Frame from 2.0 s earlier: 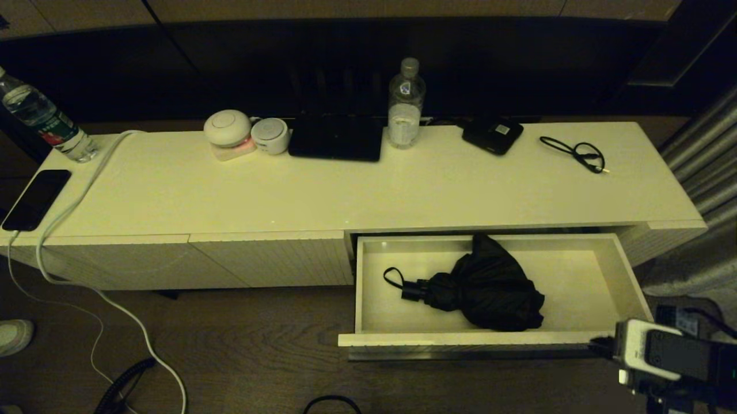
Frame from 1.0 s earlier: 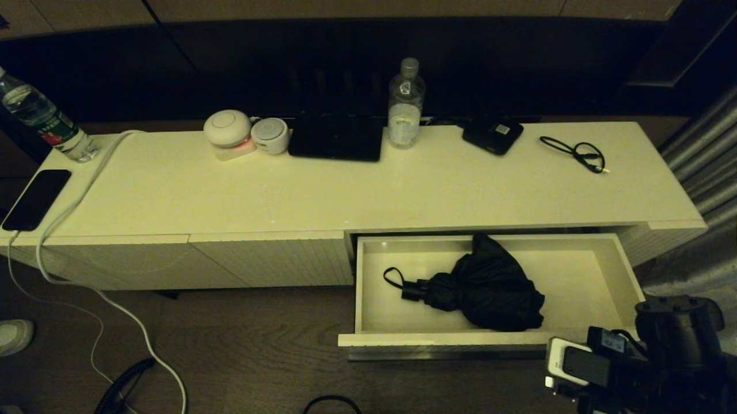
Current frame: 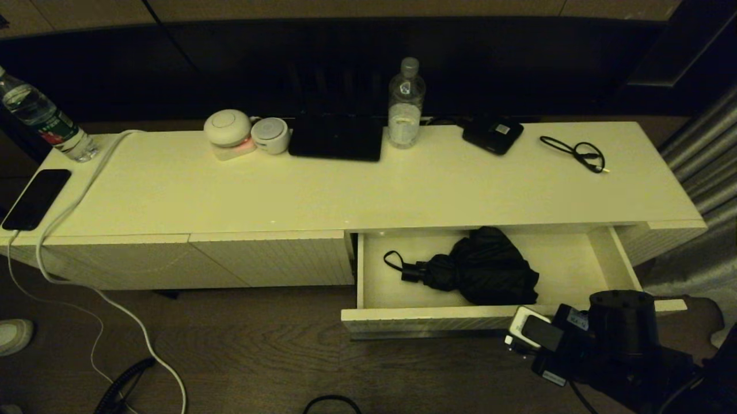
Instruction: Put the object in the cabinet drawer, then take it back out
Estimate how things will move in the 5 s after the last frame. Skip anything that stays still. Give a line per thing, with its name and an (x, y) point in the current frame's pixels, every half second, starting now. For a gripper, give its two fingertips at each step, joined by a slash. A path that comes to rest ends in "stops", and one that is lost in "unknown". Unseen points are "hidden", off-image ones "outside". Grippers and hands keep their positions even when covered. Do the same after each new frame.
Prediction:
white cabinet drawer: (497, 276) (495, 266) (493, 256) (490, 247) (487, 236) (485, 226) (483, 220) stops
black folded umbrella: (478, 270) (476, 260) (473, 249) (471, 238) (468, 228) (465, 220) hidden hidden hidden hidden hidden
robot's right gripper: (524, 327)/(524, 326) (521, 316)/(522, 315) (512, 302)/(513, 301) (504, 290)/(505, 289) (499, 277)/(500, 276) (493, 267)/(494, 266) (489, 257)/(489, 257) (491, 257)/(492, 256) (521, 281)/(522, 280) (599, 321)/(600, 320) outside

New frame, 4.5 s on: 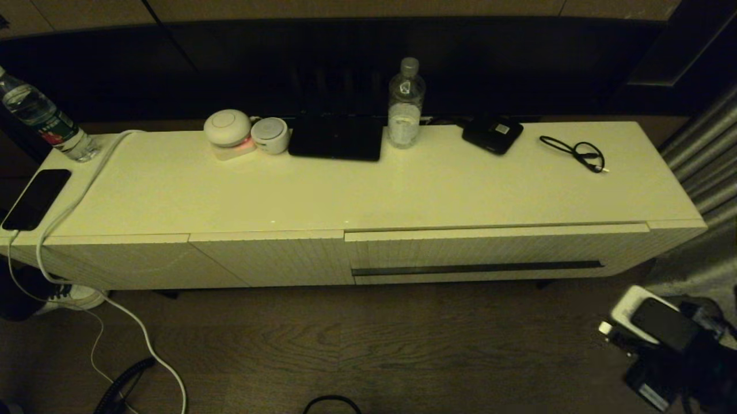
robot's right gripper: (606, 327)/(607, 326) outside (647, 405)/(647, 403) (577, 334)/(577, 328) (545, 357)/(541, 315) (531, 370)/(522, 316) (527, 352)/(515, 299) (521, 345)/(511, 293) (519, 337)/(510, 287) (516, 334)/(510, 285) (515, 329)/(510, 281)

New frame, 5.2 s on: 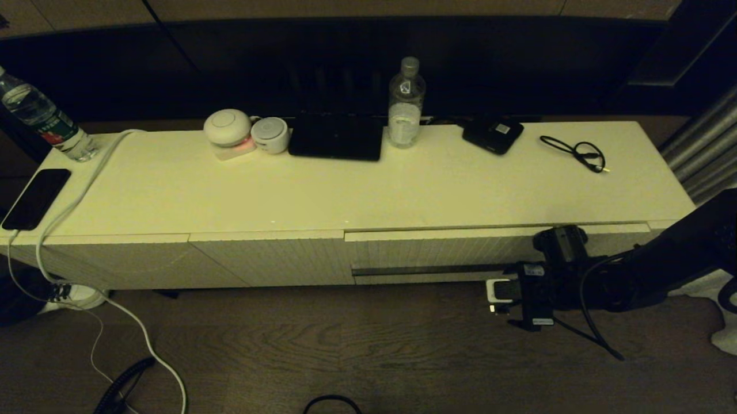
white cabinet drawer: (483, 217) (483, 217) (483, 217) (483, 218) (483, 222) (487, 235) (491, 247) stops
robot's right gripper: (511, 323)/(507, 275) (506, 316)/(503, 269) (504, 311)/(503, 266) (503, 313)/(501, 268) (505, 324)/(503, 278) (513, 342)/(508, 293) (526, 365)/(518, 311) (552, 365)/(545, 316) (614, 355)/(614, 353) (594, 310)/(594, 309) (544, 265)/(544, 264)

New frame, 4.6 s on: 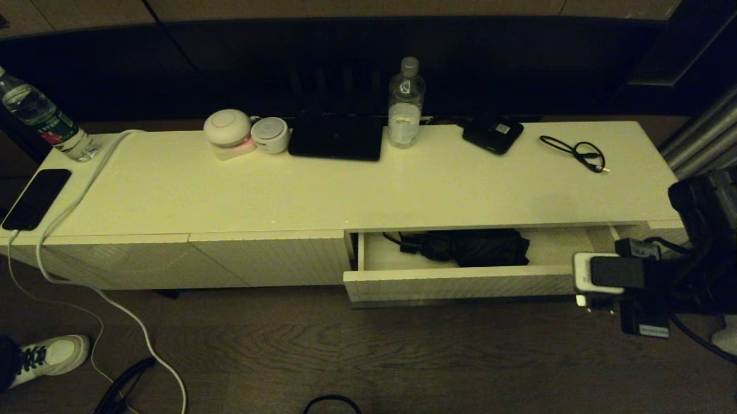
white cabinet drawer: (491, 247) (491, 247) (491, 247) (491, 247) (493, 259) (498, 278) (501, 294) (502, 300) stops
black folded umbrella: (471, 239) (471, 239) (471, 239) (471, 239) (473, 252) (479, 271) (481, 288) (483, 294) stops
robot's right gripper: (581, 293)/(581, 292) (540, 264)/(540, 263) (524, 260)/(525, 259) (519, 261)/(519, 260) (521, 282)/(521, 281) (534, 314)/(534, 313) (541, 336)/(541, 335) (543, 349)/(543, 348) (555, 321)/(555, 319) (575, 322)/(575, 320) (552, 340)/(542, 302)

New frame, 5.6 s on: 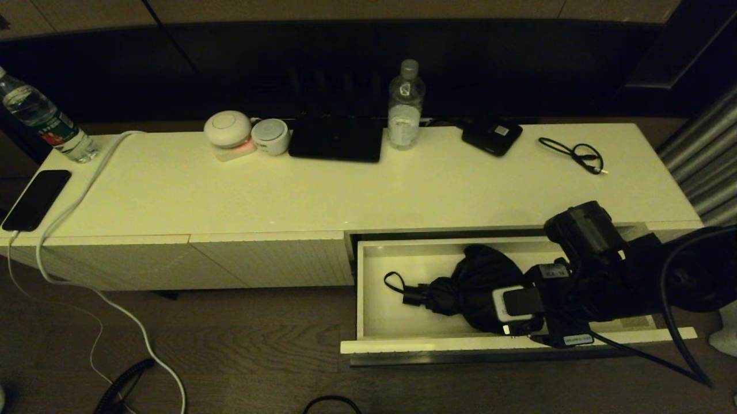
robot's right gripper: (533, 344)/(520, 291) (547, 355)/(528, 295) (571, 350)/(545, 283) (548, 338)/(527, 279) (542, 335)/(524, 279) (541, 330)/(524, 274) (553, 336)/(532, 277) (543, 323)/(525, 268) (534, 314)/(519, 260) (525, 314)/(512, 262) (514, 313)/(503, 263)

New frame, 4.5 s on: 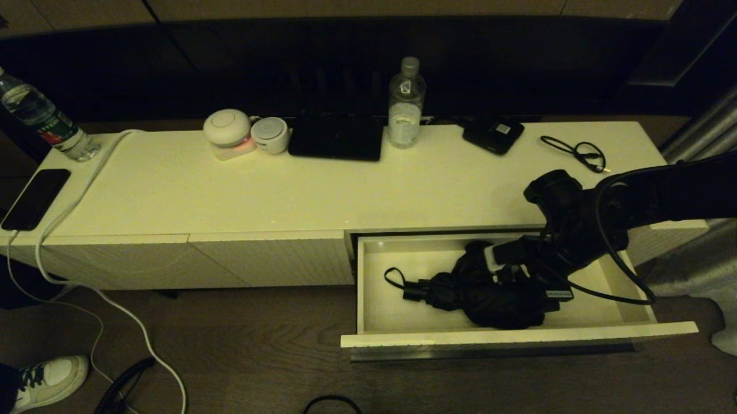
black folded umbrella: (481, 290) (481, 290) (481, 291) (481, 294) (481, 298) (481, 298) (483, 296) (490, 289) (501, 270) (514, 253) (523, 221)
robot's right gripper: (525, 314)/(512, 262) (513, 313)/(503, 264) (507, 317)/(499, 269) (507, 322)/(498, 275) (508, 318)/(502, 289) (507, 307)/(504, 292) (511, 301)/(510, 297) (515, 291)/(515, 288) (528, 271)/(527, 267) (550, 256)/(550, 252) (554, 220)/(555, 216)

